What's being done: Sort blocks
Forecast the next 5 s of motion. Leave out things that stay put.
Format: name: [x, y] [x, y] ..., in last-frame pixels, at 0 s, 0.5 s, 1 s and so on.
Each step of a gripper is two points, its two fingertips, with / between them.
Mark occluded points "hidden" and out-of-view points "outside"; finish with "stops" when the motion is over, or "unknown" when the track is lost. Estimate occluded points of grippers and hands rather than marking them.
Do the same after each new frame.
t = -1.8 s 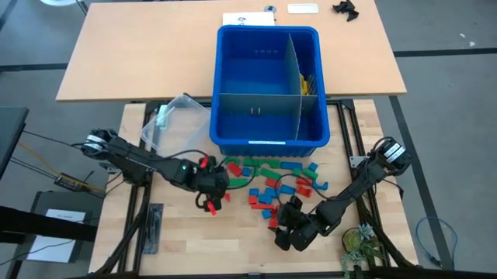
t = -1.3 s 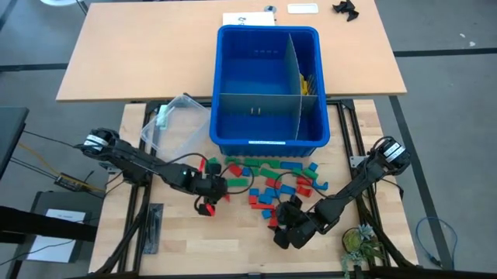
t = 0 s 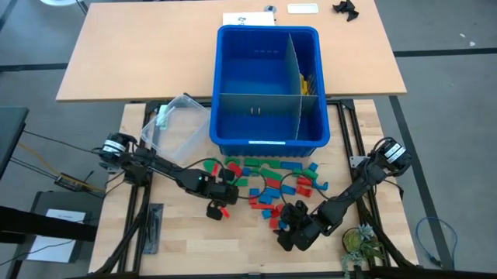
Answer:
robot's left gripper: [232, 195]/[231, 199] [255, 157]/[254, 163] [249, 78]/[252, 83] [227, 60]/[235, 67] [235, 83]/[241, 94] [237, 140]/[238, 153] [235, 162]/[231, 173] [242, 160]/[239, 168] [245, 160]/[243, 167] [242, 166]/[240, 172] [239, 167]/[238, 170]

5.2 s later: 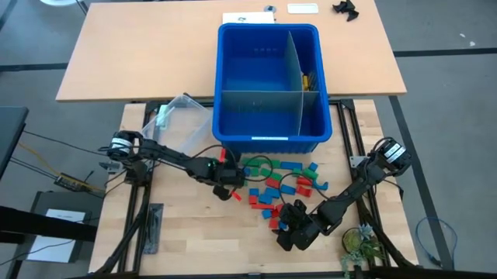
red rectangular block: hidden hidden [234, 168] hidden hidden hidden hidden hidden [249, 61] [239, 64] [234, 85]
robot's left gripper: [236, 171]/[236, 172] [230, 179]/[229, 180] [238, 171]/[238, 178] [235, 164]/[235, 175] [235, 169]/[235, 178] [237, 173]/[237, 180] [254, 163]/[254, 171] [265, 123]/[266, 131] [256, 77]/[260, 84] [235, 58]/[244, 66] [242, 74]/[250, 88]

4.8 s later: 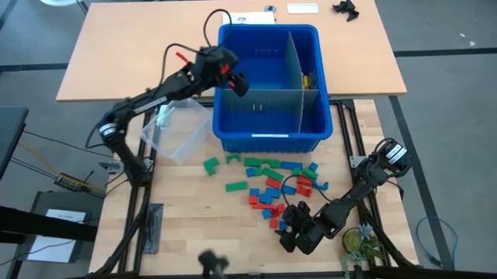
long red block: [262, 206] [262, 206] [262, 206] [262, 206] [262, 206] [262, 206] hidden hidden [269, 97] [255, 73] hidden
robot's left gripper: [239, 60]/[249, 72] [245, 128]/[249, 144] [253, 192]/[252, 208] [264, 202]/[262, 216] [259, 203]/[258, 213] [258, 206]/[257, 214] [257, 201]/[257, 204] [259, 185]/[259, 188] [264, 131]/[265, 135] [250, 70]/[252, 73] [236, 58]/[240, 63]
robot's right gripper: [275, 232]/[282, 219] [274, 236]/[279, 222] [270, 234]/[275, 220] [272, 227]/[278, 211] [277, 217]/[284, 202] [275, 214]/[283, 199] [277, 215]/[285, 200] [283, 222]/[291, 205] [279, 226]/[285, 210] stops

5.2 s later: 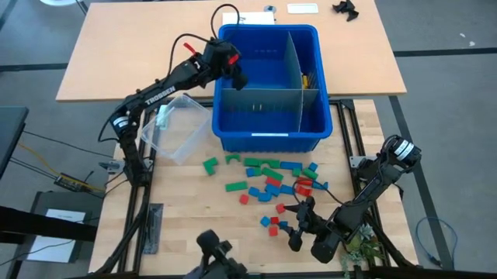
red cube: [244, 199] [244, 199] [244, 199] hidden hidden hidden hidden hidden [245, 77] [240, 81] [236, 84]
robot's left gripper: [237, 59]/[241, 64] [254, 110]/[255, 117] [260, 165]/[258, 175] [252, 184]/[248, 197] [248, 194]/[243, 206] [247, 195]/[244, 203] [242, 192]/[240, 199] [253, 136]/[254, 145] [239, 66]/[243, 72] [228, 56]/[238, 64] [236, 90]/[243, 104]

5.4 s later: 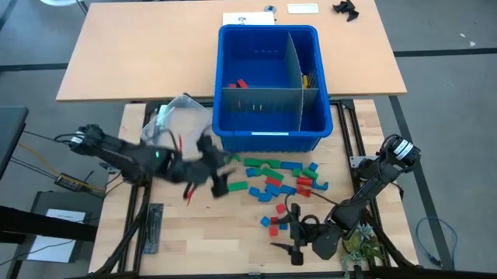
red cube: [280, 208] [279, 208] [278, 207] [277, 207] [276, 207] [275, 208] [271, 204] [262, 193] [260, 120] hidden hidden
robot's left gripper: [233, 153]/[238, 168] [235, 182]/[239, 197] stops
robot's right gripper: [271, 244]/[271, 224] [284, 220]/[281, 203] [282, 212]/[279, 199] [276, 213]/[273, 203] [273, 211]/[269, 200] [271, 211]/[268, 204] [268, 210]/[266, 204] [259, 204]/[257, 197] [249, 122]/[252, 115] [265, 65]/[270, 60] [263, 61]/[275, 50]

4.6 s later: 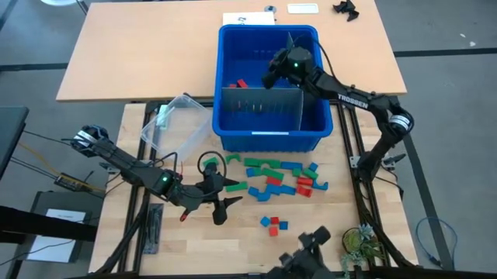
robot's right gripper: [266, 61]/[272, 56] [261, 64]/[274, 51] [254, 134]/[257, 116] [262, 205]/[259, 186] [265, 226]/[259, 208] [273, 230]/[268, 213] [282, 234]/[277, 218] [278, 232]/[275, 216] [276, 225]/[274, 215] [274, 224]/[274, 222] [277, 220]/[277, 220]

